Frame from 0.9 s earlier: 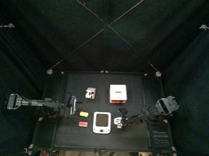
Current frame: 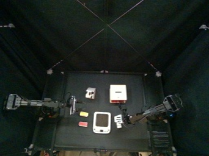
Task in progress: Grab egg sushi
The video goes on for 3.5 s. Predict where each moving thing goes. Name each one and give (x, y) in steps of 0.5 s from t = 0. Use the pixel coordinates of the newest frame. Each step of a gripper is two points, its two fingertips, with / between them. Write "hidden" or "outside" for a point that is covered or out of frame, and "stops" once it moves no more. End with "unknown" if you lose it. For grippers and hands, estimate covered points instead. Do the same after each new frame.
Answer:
left gripper: (86, 104)/(85, 110) (86, 104)/(84, 111) (85, 105)/(84, 112) (85, 108)/(83, 116) (83, 109)/(81, 117) (83, 111)/(82, 118) stops
right gripper: (116, 117)/(117, 120) (112, 112)/(113, 115) (108, 107)/(108, 110) (112, 105)/(112, 112) (115, 106)/(115, 114) (116, 106)/(115, 114) stops

